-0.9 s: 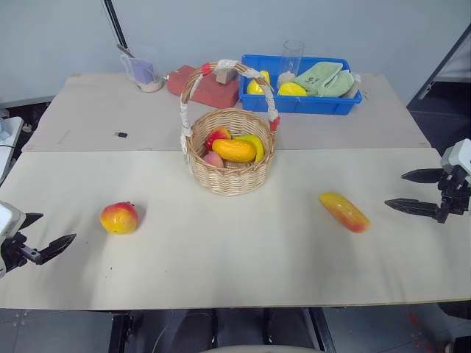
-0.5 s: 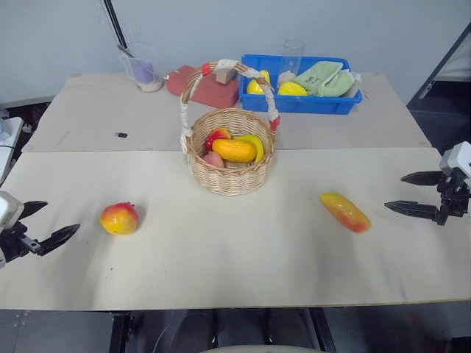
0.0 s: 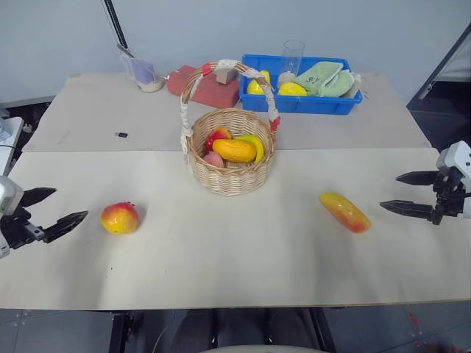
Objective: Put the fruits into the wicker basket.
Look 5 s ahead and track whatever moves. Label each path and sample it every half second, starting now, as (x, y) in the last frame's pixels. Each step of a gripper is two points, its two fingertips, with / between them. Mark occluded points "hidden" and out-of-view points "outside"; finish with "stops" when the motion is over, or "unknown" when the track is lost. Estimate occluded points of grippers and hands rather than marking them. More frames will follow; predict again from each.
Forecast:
round red-yellow pomegranate: (119, 218) (119, 218) (119, 210) (146, 187) (204, 156) (255, 134) (246, 145) (238, 155) (232, 164) stops
long yellow-red mango: (346, 213) (346, 213) (346, 213) (346, 213) (346, 213) (346, 213) (326, 198) (306, 184) (271, 152) (241, 147) (235, 146)
left gripper: (57, 190)/(88, 211) (94, 200)/(122, 217) (112, 199)/(135, 211) (140, 177)/(166, 193) (184, 148)/(208, 171) (221, 135)/(236, 169) (205, 149)/(220, 185) (190, 162)/(203, 201) (176, 167)/(189, 209) (176, 158)/(193, 200) (180, 147)/(200, 189)
right gripper: (395, 179)/(380, 204) (330, 161)/(327, 200) (307, 156)/(305, 197) (305, 146)/(300, 189) (322, 146)/(310, 184) (349, 158)/(327, 188) (330, 160)/(312, 184) (312, 162)/(297, 181) (280, 145)/(267, 161) (244, 118)/(224, 141) (272, 125)/(251, 153)

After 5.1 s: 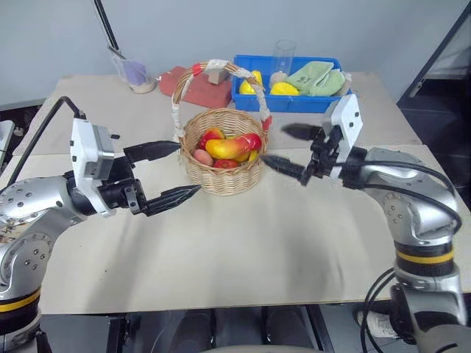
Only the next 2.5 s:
round red-yellow pomegranate: (232, 164) (232, 164) (220, 158) (260, 156) (287, 150) (297, 148)
long yellow-red mango: (235, 146) (235, 146) (235, 141) (271, 141) (301, 137) (313, 136)
wicker basket with handle: (230, 141) (230, 141) (225, 135) (271, 132) (302, 129) (314, 127)
left gripper: (181, 145)/(201, 186) (184, 143)/(203, 185) (184, 145)/(204, 186) (182, 142)/(203, 180) (171, 148)/(192, 180) (144, 168)/(169, 193)
right gripper: (281, 128)/(260, 157) (277, 111)/(253, 125) (271, 118)/(258, 122) (319, 116)/(304, 121) (358, 122)/(333, 134) (382, 135)/(352, 152)

